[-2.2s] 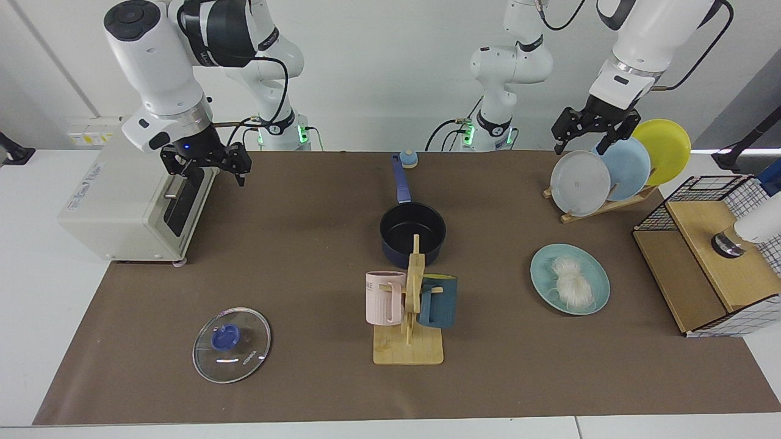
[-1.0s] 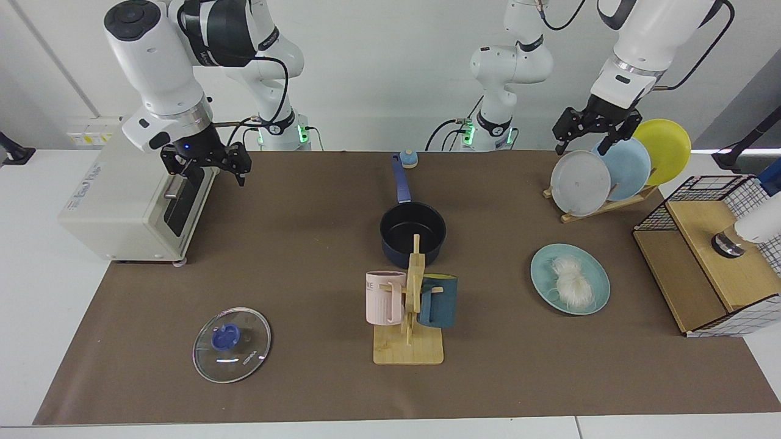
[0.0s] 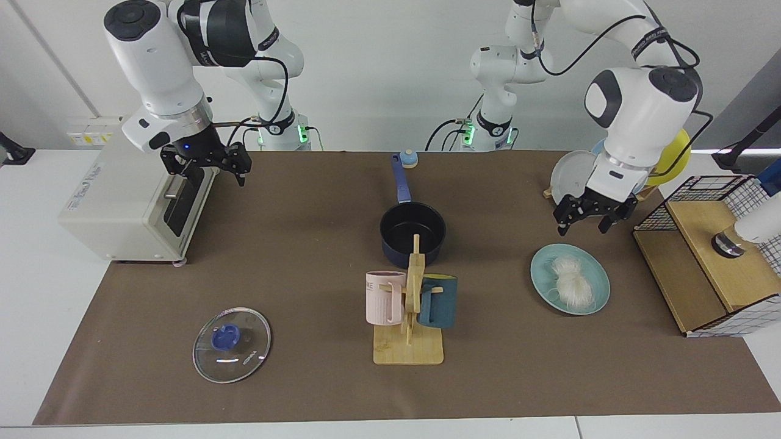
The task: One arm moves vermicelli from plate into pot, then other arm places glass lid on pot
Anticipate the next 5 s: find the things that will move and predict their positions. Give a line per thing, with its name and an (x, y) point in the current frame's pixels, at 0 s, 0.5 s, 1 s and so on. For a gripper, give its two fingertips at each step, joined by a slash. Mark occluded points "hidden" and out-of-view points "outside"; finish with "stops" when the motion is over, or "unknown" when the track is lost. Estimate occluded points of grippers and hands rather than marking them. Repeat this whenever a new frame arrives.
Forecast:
white vermicelli bundle: (571, 282) (571, 282) (571, 282) (573, 280) (561, 249) (500, 224) (424, 222) (415, 233) (410, 235) stops
robot's left gripper: (563, 234)/(600, 231) (557, 277)/(591, 273) (557, 291)/(589, 286) (562, 293)/(581, 290) (563, 265)/(579, 262) (492, 225)/(509, 222) (412, 223)/(428, 221) (407, 237)/(422, 234) (402, 238)/(423, 236) (419, 236)/(452, 230) (485, 215)/(523, 209)
robot's right gripper: (199, 185)/(242, 184) (199, 184)/(242, 183) (192, 184)/(236, 183) (187, 224)/(232, 223) (189, 266)/(233, 266) (190, 296)/(232, 296) (196, 318)/(236, 317) (200, 330)/(239, 330) (204, 339)/(243, 337) (207, 341)/(243, 338) (216, 342)/(243, 340)

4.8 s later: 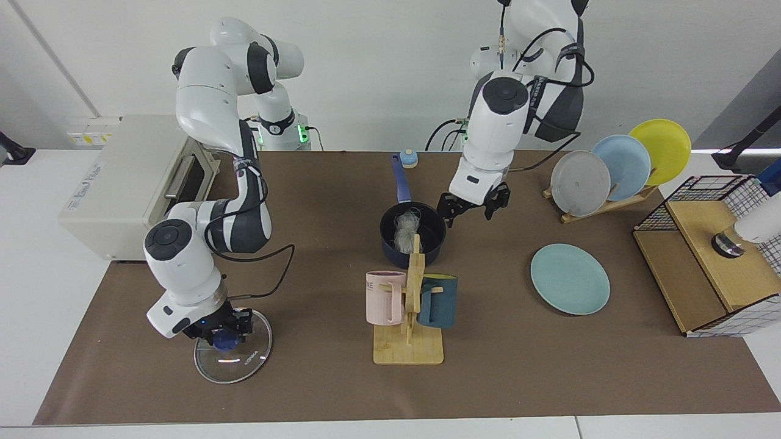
glass lid with blue knob: (233, 345) (226, 346) (234, 270) (313, 209) (366, 204) (403, 220) (414, 225) stops
robot's left gripper: (453, 224)/(488, 217) (532, 195)/(571, 191) (564, 172)/(602, 172) stops
robot's right gripper: (216, 342)/(243, 340) (208, 340)/(236, 338) (217, 260)/(247, 259) (296, 197)/(324, 200) (349, 191)/(376, 193) (396, 218)/(421, 219) (402, 217)/(427, 218) (405, 219)/(429, 219) (404, 219)/(428, 219) (403, 220)/(426, 220) (392, 221)/(427, 223)

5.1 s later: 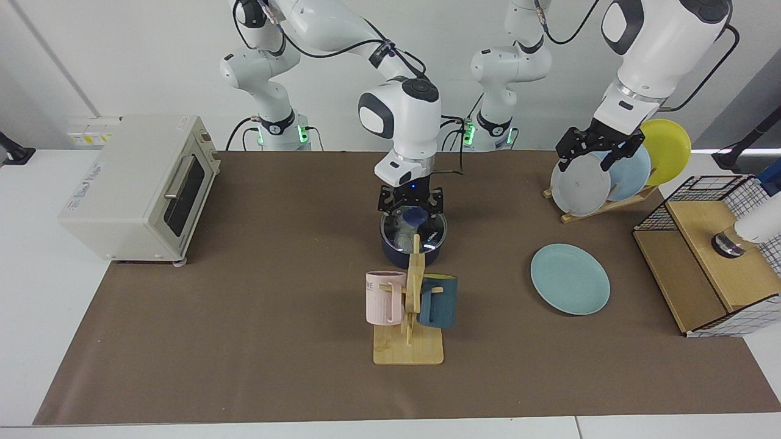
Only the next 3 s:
robot's right gripper: (392, 222)/(427, 224) (361, 203)/(401, 208) (256, 183)/(300, 190) (194, 192)/(237, 197) (188, 184)/(231, 188) (190, 159)/(233, 162) (191, 162)/(233, 166)

